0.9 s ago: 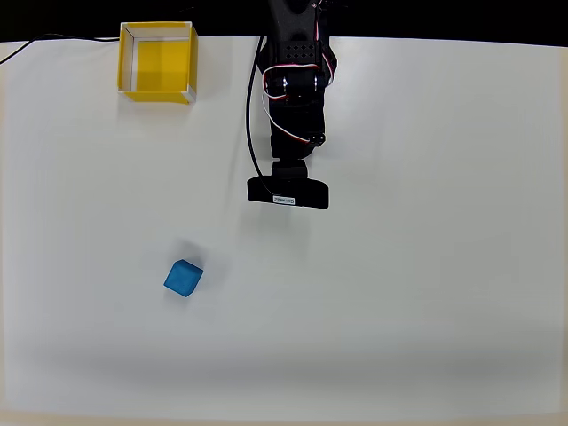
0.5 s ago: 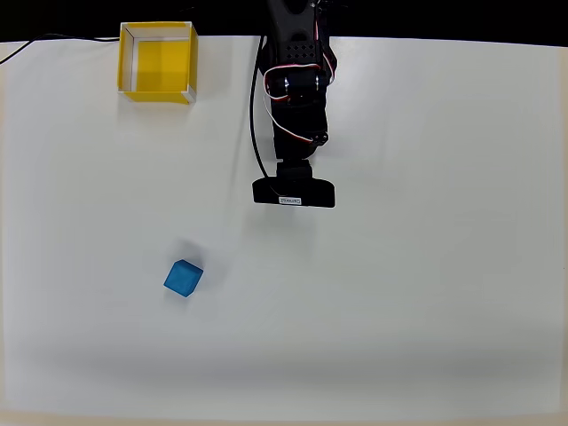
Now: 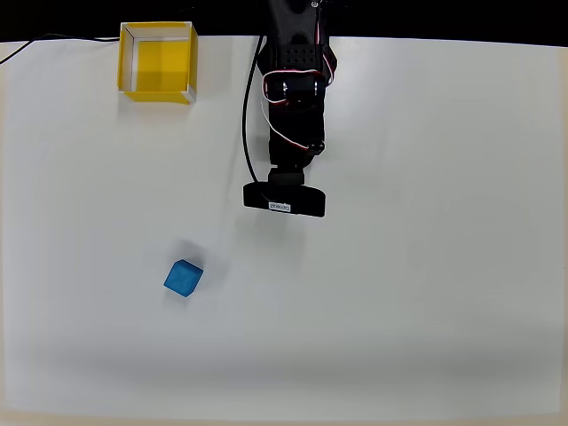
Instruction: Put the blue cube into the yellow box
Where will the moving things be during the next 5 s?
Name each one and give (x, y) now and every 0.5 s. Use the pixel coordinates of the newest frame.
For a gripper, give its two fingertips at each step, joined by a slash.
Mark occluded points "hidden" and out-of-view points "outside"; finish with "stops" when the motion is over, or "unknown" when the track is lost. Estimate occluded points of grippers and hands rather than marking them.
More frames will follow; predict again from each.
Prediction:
blue cube: (184, 278) (184, 278) (184, 278) (184, 278) (179, 280) (178, 280) (172, 280) (171, 278) (148, 251) (123, 157) (137, 84)
gripper: (292, 168)/(292, 168) (238, 213)/(278, 230) (186, 223)/(229, 253) (162, 238)/(201, 271) (154, 255)/(191, 287) (156, 277)/(192, 305) (159, 281)/(179, 297) (160, 279)/(178, 293) (140, 258)/(158, 274) (124, 147)/(135, 169) (143, 71)/(146, 96)

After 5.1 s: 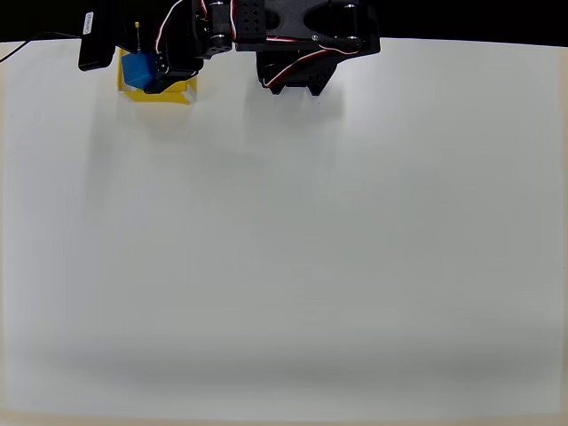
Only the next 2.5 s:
blue cube: (139, 69) (153, 57) (173, 67) stops
gripper: (144, 63)/(145, 88) (161, 50)/(159, 73) (164, 49)/(161, 84) (169, 39)/(170, 57) (173, 105)/(173, 105) (268, 181)/(268, 181)

